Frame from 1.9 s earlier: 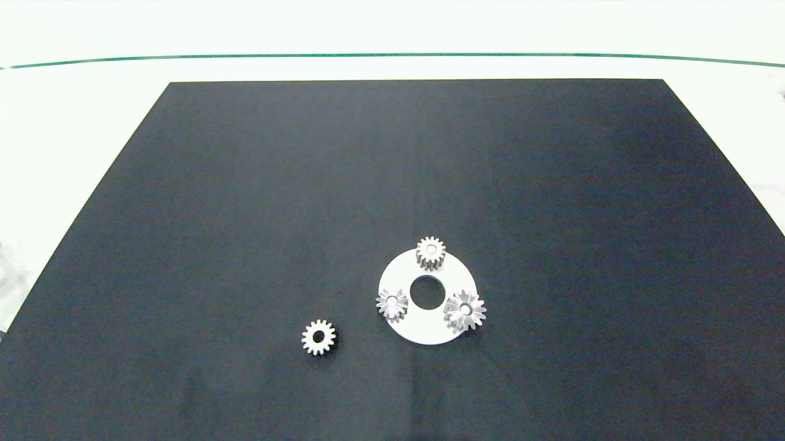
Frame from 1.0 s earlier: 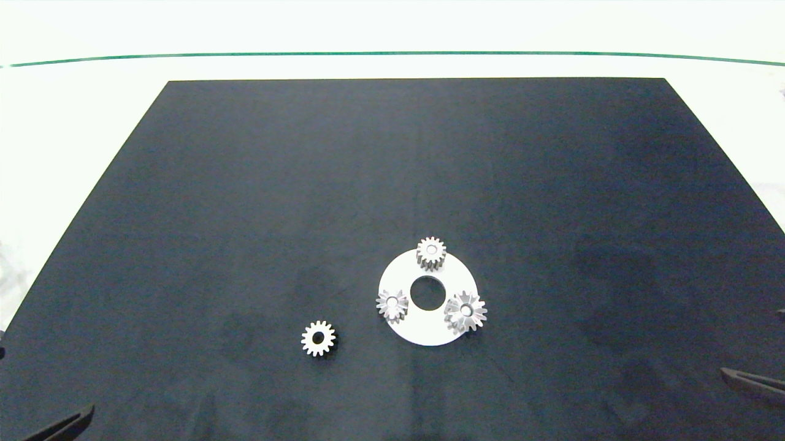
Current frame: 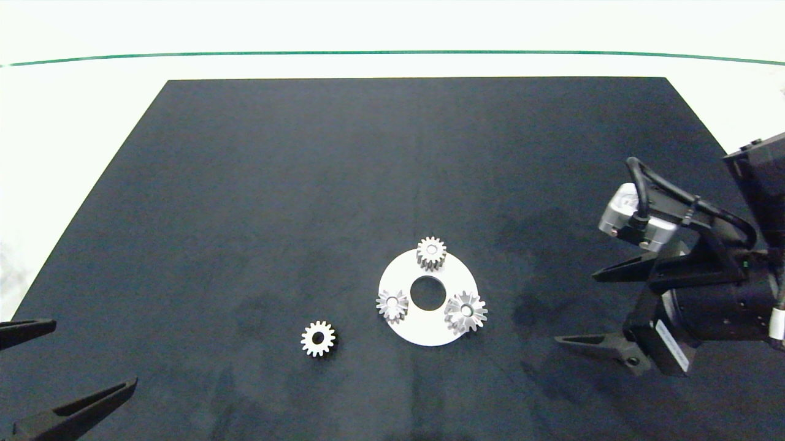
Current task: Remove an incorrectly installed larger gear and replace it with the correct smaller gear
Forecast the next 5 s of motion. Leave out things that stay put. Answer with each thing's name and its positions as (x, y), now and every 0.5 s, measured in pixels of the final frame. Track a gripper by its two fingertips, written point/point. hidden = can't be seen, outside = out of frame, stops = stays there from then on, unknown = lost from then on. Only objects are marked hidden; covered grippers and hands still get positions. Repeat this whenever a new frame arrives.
large silver gear: (464, 312) (464, 312) (464, 312) (464, 312) (464, 312) (464, 312) (464, 312) (464, 312) (465, 314) (466, 313) (485, 307)
robot's left gripper: (50, 330)/(131, 387) (49, 329)/(130, 385) (45, 327)/(127, 383) (40, 326)/(122, 383) (37, 330)/(119, 387) (32, 331)/(115, 389) (30, 332)/(113, 392) (30, 334)/(113, 393) stops
robot's right gripper: (569, 334)/(606, 272) (512, 340)/(544, 274) (478, 335)/(510, 269) (454, 334)/(487, 269) (450, 329)/(480, 271) (446, 329)/(469, 281) (448, 321)/(466, 284) (450, 318)/(465, 291) (454, 315)/(463, 297) (452, 319)/(462, 300) (454, 310)/(464, 290)

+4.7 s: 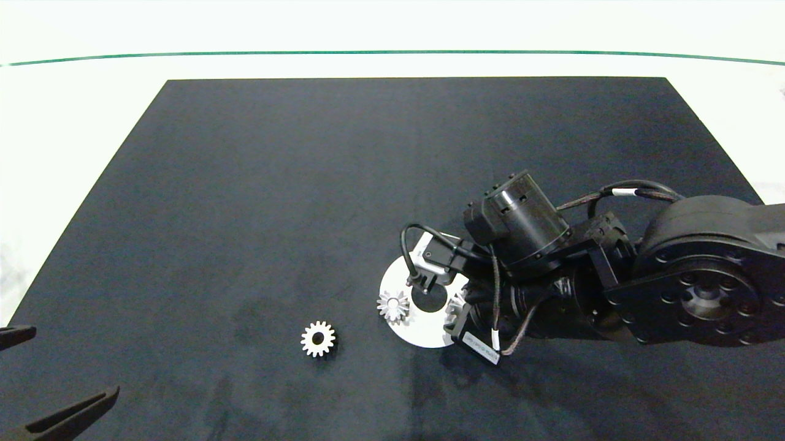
large silver gear: (466, 312) (502, 302) (537, 291) (569, 285) (581, 295) (583, 299) stops
robot's left gripper: (28, 337)/(111, 397) (30, 341)/(113, 400) (28, 343)/(112, 400) (36, 349)/(118, 406) (36, 349)/(119, 405) (35, 349)/(118, 405) (35, 352)/(118, 408) (70, 356)/(143, 420) (167, 322)/(225, 394) (206, 340)/(254, 413) (245, 332)/(290, 404)
robot's right gripper: (452, 314)/(462, 295) (462, 308)/(472, 288) (508, 279)/(521, 263) (554, 288)/(569, 277) (569, 294)/(584, 284) (554, 306)/(609, 274) (569, 297)/(628, 263) (620, 298)/(690, 264) (682, 300)/(760, 264) (699, 298)/(779, 262) (702, 309)/(782, 272)

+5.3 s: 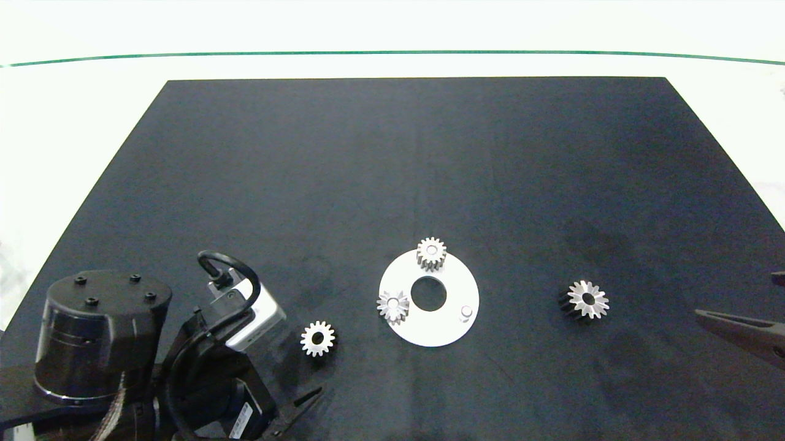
small silver gear: (319, 338) (319, 338) (319, 338) (319, 338) (319, 338) (319, 338) (319, 338) (319, 339) (320, 338) (330, 335) (360, 332)
robot's left gripper: (275, 322)/(321, 390) (291, 314)/(337, 375) (295, 317)/(340, 377) (303, 317)/(342, 368) (308, 324)/(339, 365) (313, 326)/(338, 358) (317, 331)/(334, 353) (321, 335)/(331, 349) (322, 338)/(331, 349) (330, 330)/(340, 343) (353, 320)/(363, 335)
robot's right gripper: (705, 309)/outside (706, 313)/outside (707, 314)/outside (708, 314)/outside (708, 314)/outside (711, 314)/outside (712, 313)/outside (713, 316)/outside (714, 322)/outside (727, 328)/outside (777, 325)/outside

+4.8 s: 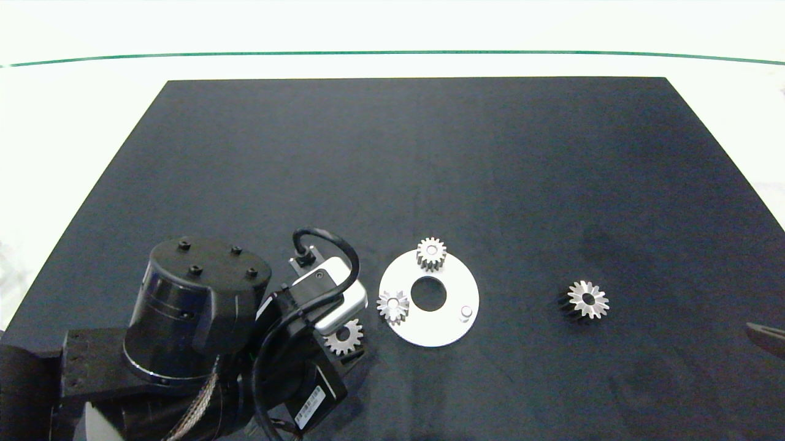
small silver gear: (343, 334) (386, 329) (428, 323) hidden hidden hidden hidden hidden hidden hidden hidden
robot's left gripper: (344, 332)/(353, 347) (372, 307)/(382, 323) (419, 311)/(429, 327) (446, 310)/(457, 325) (476, 308)/(487, 323) (492, 312)/(502, 326) (483, 306)/(493, 320) (475, 302)/(485, 316) (468, 302)/(477, 315) (464, 309)/(473, 322) (468, 311)/(476, 324)
robot's right gripper: (753, 324)/outside outside outside outside outside outside outside outside outside outside outside

